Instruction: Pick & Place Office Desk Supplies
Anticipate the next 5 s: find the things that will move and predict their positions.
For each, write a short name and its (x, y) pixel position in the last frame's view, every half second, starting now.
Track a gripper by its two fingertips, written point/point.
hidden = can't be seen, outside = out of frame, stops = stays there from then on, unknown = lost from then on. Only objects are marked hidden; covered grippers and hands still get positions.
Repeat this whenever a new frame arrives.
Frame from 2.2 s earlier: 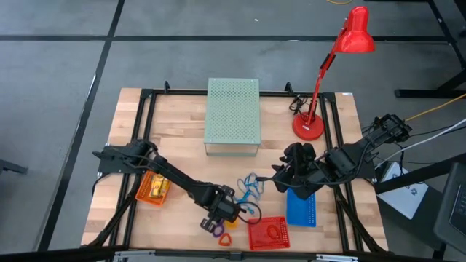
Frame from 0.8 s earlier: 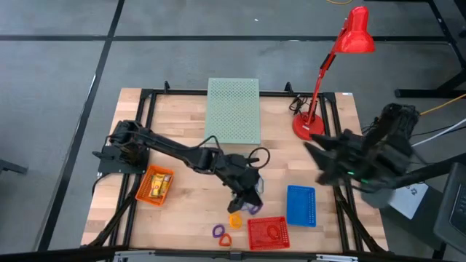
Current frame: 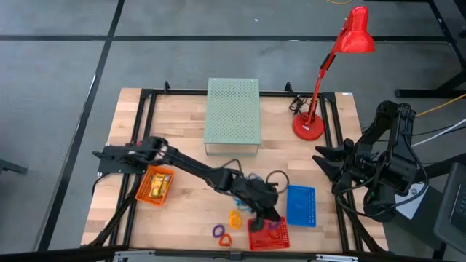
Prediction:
purple plastic ring: (274, 223) (273, 234) (276, 237) stops
purple plastic ring: (218, 231) (218, 231) (218, 231) (218, 231) (218, 231) (218, 231) (218, 232) (218, 233) (227, 229) (248, 210) (261, 204)
robot's left gripper: (280, 220)/(280, 220) (279, 231)/(279, 232) (277, 228)/(275, 235) (264, 204)/(262, 212) (227, 208)/(227, 214) (216, 216)/(215, 222) (222, 227)/(220, 233) (220, 223)/(219, 228) (223, 226)/(223, 227) (249, 208)/(249, 208) (263, 201)/(263, 202)
robot's right gripper: (314, 156)/(316, 148) (314, 157)/(316, 148) (314, 157)/(316, 148) (315, 158)/(317, 149) (315, 159)/(317, 150) (315, 159)/(317, 150) (314, 161)/(316, 152) (314, 161)/(316, 152) (314, 161)/(316, 152) (315, 160)/(317, 151) (317, 177)/(319, 165)

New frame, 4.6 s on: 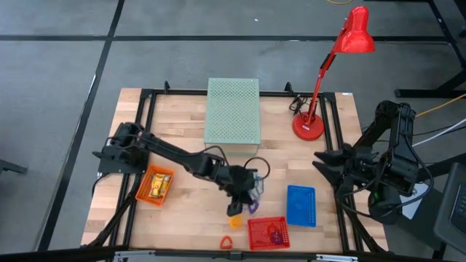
purple plastic ring: (253, 206) (263, 203) (265, 204) (265, 206) (266, 208) (266, 211) (264, 220) (262, 229) (261, 234) stops
robot's left gripper: (253, 204)/(253, 204) (263, 203)/(263, 203) (265, 204)/(265, 204) (264, 205)/(264, 205) (266, 206)/(265, 206) (267, 212)/(267, 212) (271, 231)/(271, 231) (262, 230)/(261, 233) (270, 217)/(268, 224) (244, 189)/(243, 196) (214, 228)/(209, 234)
robot's right gripper: (313, 164)/(314, 155) (326, 184)/(325, 171) (345, 194)/(342, 177) (364, 239)/(345, 220) (358, 201)/(345, 185) (361, 204)/(347, 191) (356, 204)/(342, 192) stops

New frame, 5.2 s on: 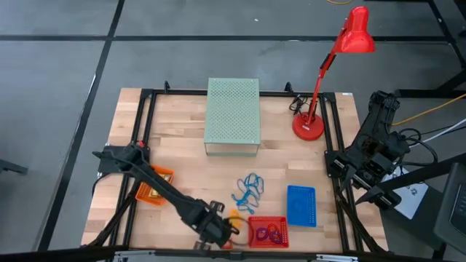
red plastic ring: (226, 242) (226, 242) (226, 242) (226, 242) (226, 243) (226, 244) hidden hidden hidden (263, 223) (262, 234)
robot's left gripper: (218, 229)/(216, 235) (223, 225)/(224, 231) (225, 231)/(226, 237) (224, 232)/(225, 238) (225, 230)/(228, 235) (225, 232)/(228, 237) (222, 242)/(225, 247) (215, 238)/(216, 240) (236, 236)/(236, 236) (264, 210)/(264, 211) (263, 232)/(263, 233)
robot's right gripper: (357, 204)/(343, 192) (357, 202)/(343, 190) (351, 194)/(337, 182) (346, 191)/(333, 179) (342, 194)/(329, 182) (342, 195)/(329, 182) (342, 195)/(329, 182) (341, 196)/(328, 184) (345, 198)/(331, 186) stops

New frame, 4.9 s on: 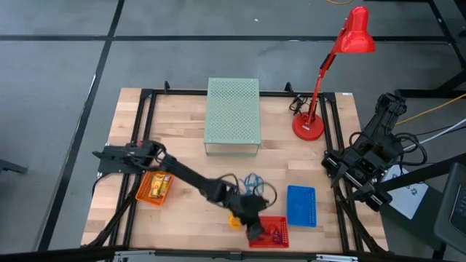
robot's left gripper: (265, 229)/(265, 229) (261, 230)/(263, 234) (287, 221)/(287, 227) (290, 203)/(290, 210) (275, 191)/(276, 199) (270, 200)/(272, 208) (260, 199)/(262, 206) (236, 205)/(237, 212) (231, 200)/(232, 207) (236, 211)/(237, 217) (235, 211)/(236, 218)
robot's right gripper: (346, 200)/(333, 188) (339, 197)/(326, 185) (358, 200)/(342, 189) (369, 204)/(353, 193) (333, 202)/(324, 189) (330, 218)/(319, 206) (360, 231)/(344, 223) (323, 221)/(312, 210) (306, 209)/(298, 196) (299, 202)/(293, 188) (298, 200)/(292, 187)

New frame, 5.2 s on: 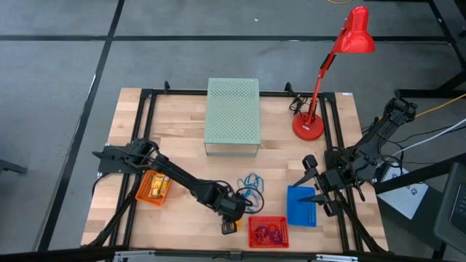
yellow plastic ring: (235, 221) (236, 221) (245, 216) (255, 223) (261, 228) stops
yellow plastic ring: hidden hidden (234, 216) (234, 216) (234, 216) hidden hidden hidden hidden hidden (258, 219)
robot's left gripper: (236, 211)/(236, 217) (238, 215)/(238, 215) (245, 207)/(245, 207) (257, 213)/(257, 213) (264, 219)/(263, 219) (264, 217)/(261, 225) (238, 211)/(237, 220) (236, 213)/(234, 222) (231, 217)/(230, 218) (243, 214)/(243, 214) (259, 224)/(259, 224)

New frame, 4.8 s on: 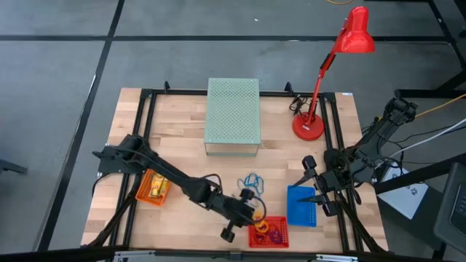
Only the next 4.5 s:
yellow plastic ring: (257, 218) (261, 222) (258, 224) (255, 226) stops
robot's left gripper: (255, 223)/(255, 223) (258, 229)/(258, 230) (258, 228)/(256, 232) (267, 218)/(263, 225) (255, 190)/(254, 198) (223, 172)/(223, 180) (219, 178)/(218, 185) stops
robot's right gripper: (296, 201)/(291, 188) (297, 201)/(291, 188) (297, 201)/(291, 188) (297, 202)/(292, 189) (280, 175)/(280, 164) (267, 167)/(268, 158) (261, 175)/(264, 167) (264, 181)/(265, 176) (261, 184)/(263, 178) (260, 185)/(262, 179)

